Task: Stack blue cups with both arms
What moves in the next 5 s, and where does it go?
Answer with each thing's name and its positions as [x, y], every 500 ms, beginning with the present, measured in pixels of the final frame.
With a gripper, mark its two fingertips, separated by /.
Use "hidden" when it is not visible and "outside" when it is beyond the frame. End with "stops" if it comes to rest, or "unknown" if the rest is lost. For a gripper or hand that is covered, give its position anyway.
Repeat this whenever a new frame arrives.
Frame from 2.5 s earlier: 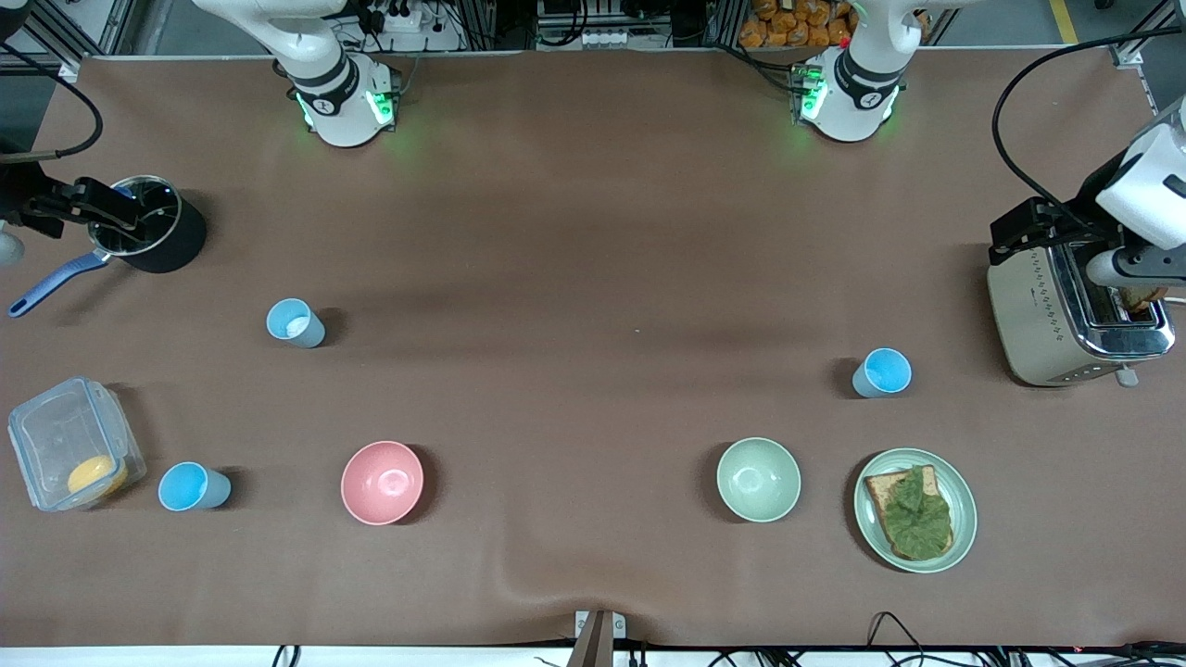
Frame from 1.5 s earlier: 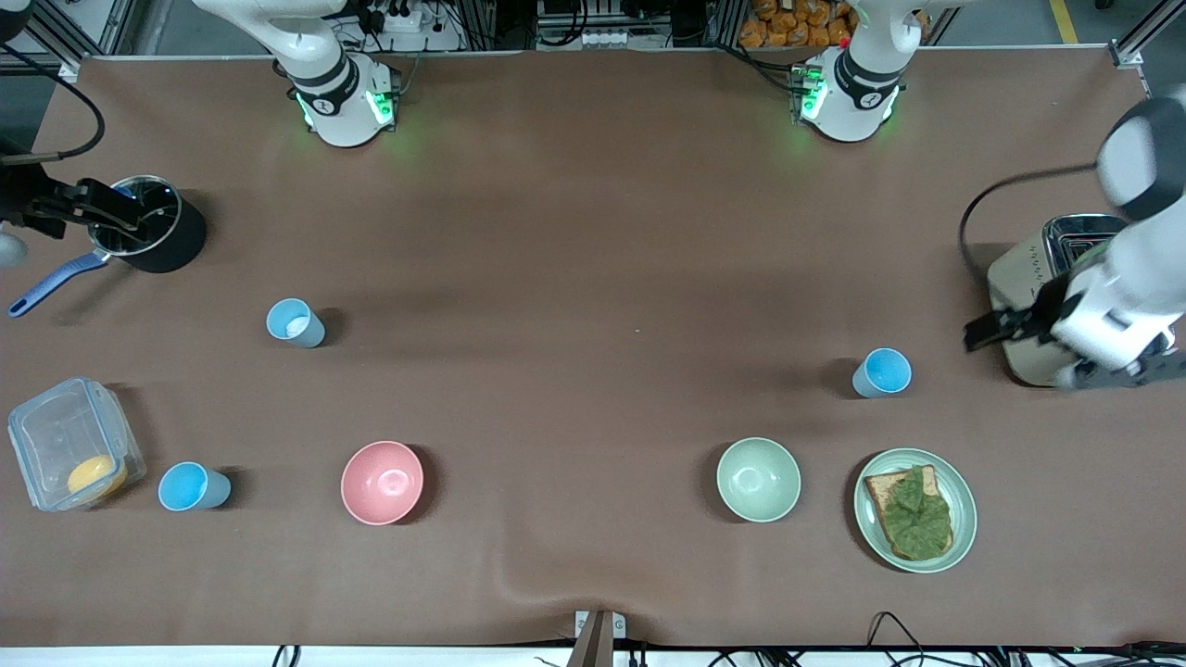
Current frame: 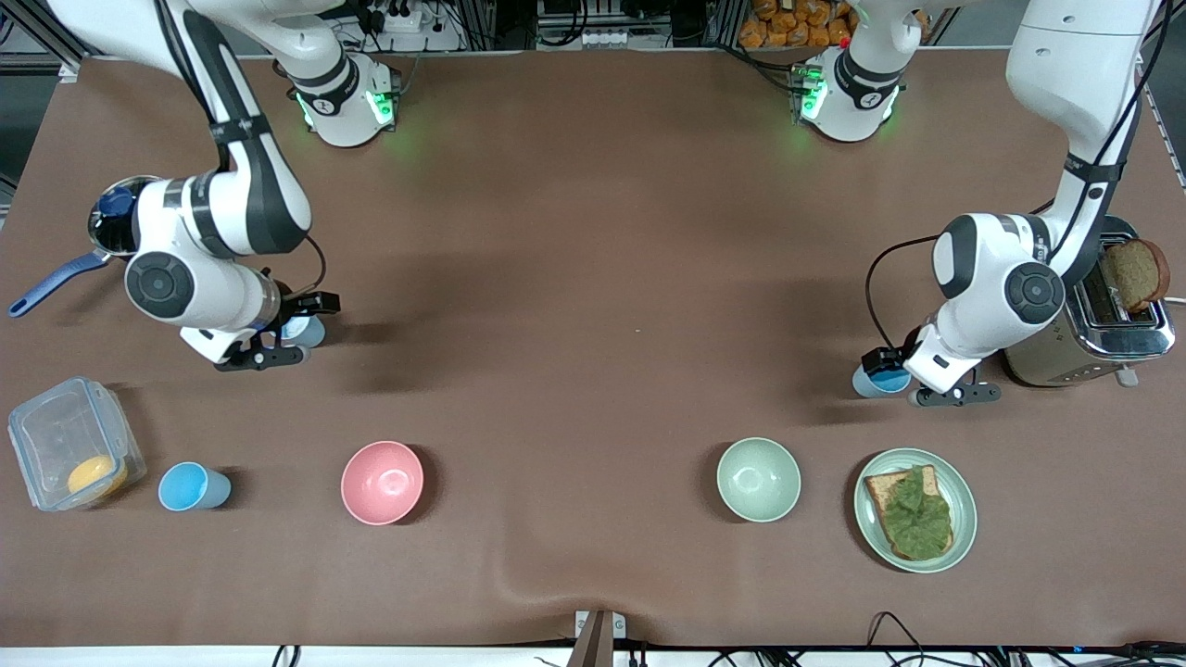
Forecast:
pale blue cup: [300, 326] [303, 327] [307, 325] [340, 327] [471, 312] hidden hidden [534, 315] stops
blue cup: [880, 376] [869, 375] [870, 370] [884, 364] [880, 360] [846, 358] [808, 331] [807, 317] [832, 306] [847, 295] [840, 295]
robot's left gripper: [870, 373]/[916, 369] [884, 374]/[895, 374] [880, 375]/[882, 375] [903, 369]/[905, 369] [901, 366]/[903, 367] [867, 365]/[869, 365] [830, 346]/[832, 346] [817, 318]/[819, 318] [853, 316]/[855, 316] [867, 296]/[869, 296] [856, 299]/[859, 299]
robot's right gripper: [277, 314]/[329, 308] [289, 324]/[337, 320] [315, 318]/[327, 317] [339, 318]/[341, 318] [480, 293]/[482, 293] [544, 309]/[546, 309] [550, 310]/[564, 311] [510, 306]/[563, 309] [399, 302]/[458, 309] [303, 291]/[366, 299] [153, 279]/[222, 275]

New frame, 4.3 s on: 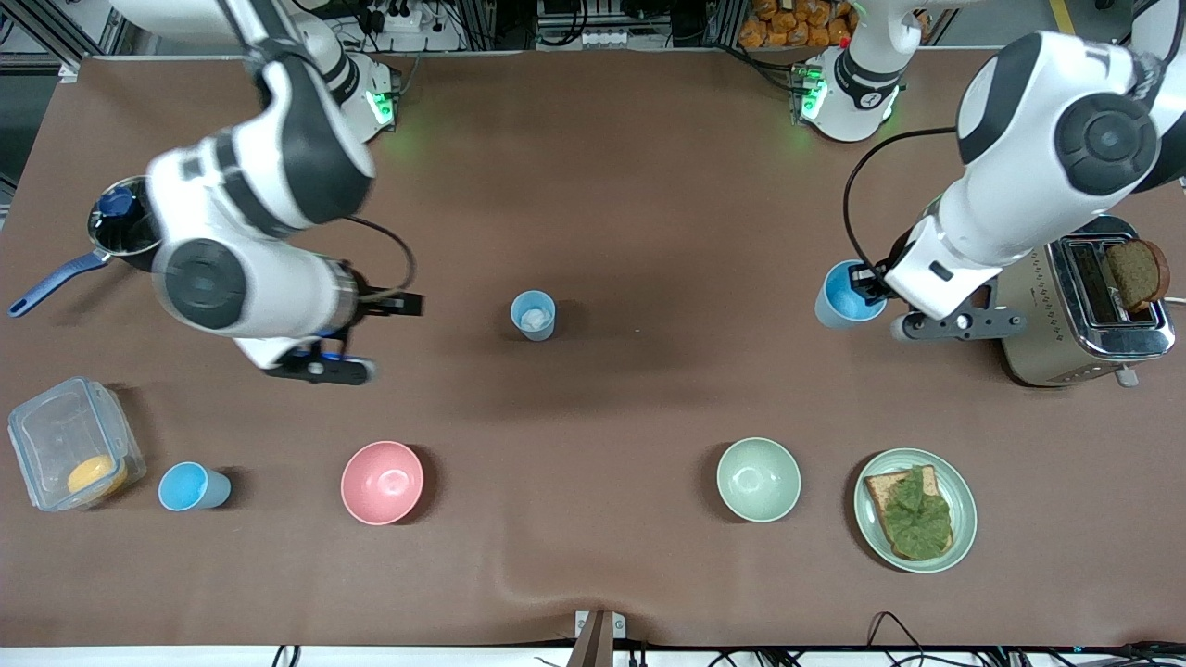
blue cup: [849, 295] [843, 295] [820, 289] [725, 263] [587, 260] [539, 279] [528, 296] [530, 306] stops
robot's left gripper: [868, 299]/[870, 299] [856, 299]/[858, 299] [857, 302]/[860, 302] [742, 261]/[744, 261] [602, 264]/[603, 264] [557, 272]/[559, 272] [543, 289]/[545, 288] [546, 293]/[549, 292] [557, 333]/[597, 318] [818, 336]/[893, 318] [957, 293]/[1037, 285]
robot's right gripper: [347, 298]/[409, 304] [210, 278]/[274, 282] [96, 274]/[176, 267] [69, 263]/[149, 258] [51, 265]/[127, 262] [55, 265]/[131, 259] [72, 267]/[148, 258] [79, 268]/[156, 258] stops

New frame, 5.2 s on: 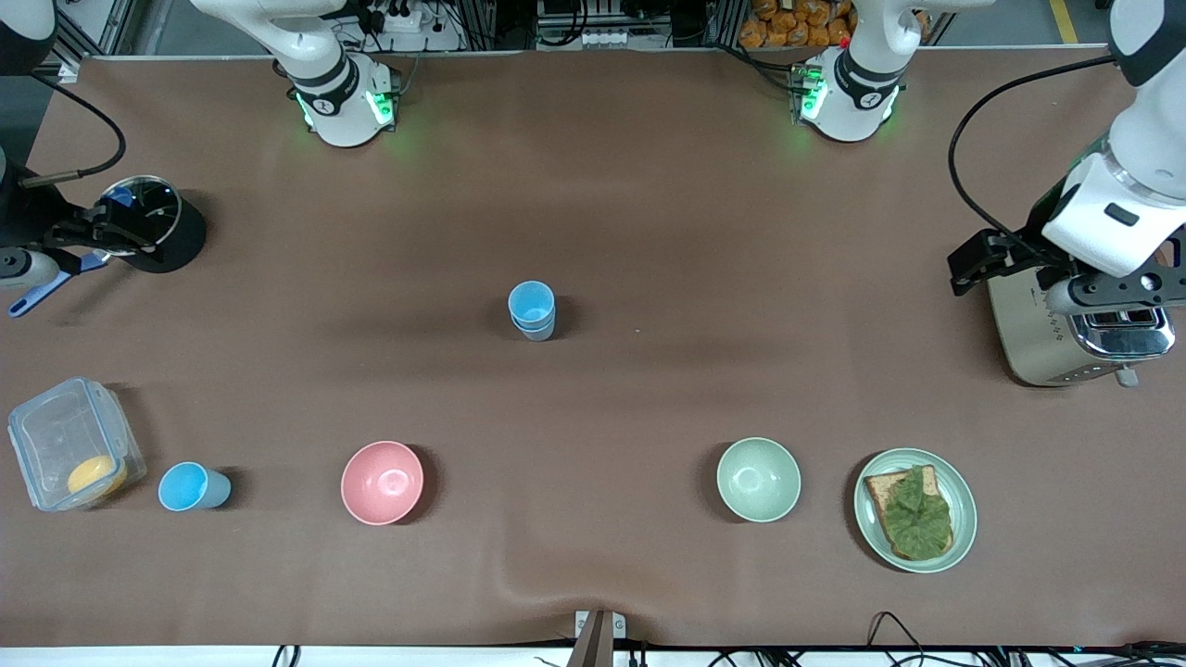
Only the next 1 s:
robot's left gripper: [959, 290]/[1037, 284] [990, 258]/[1068, 256] [994, 247]/[1071, 245]

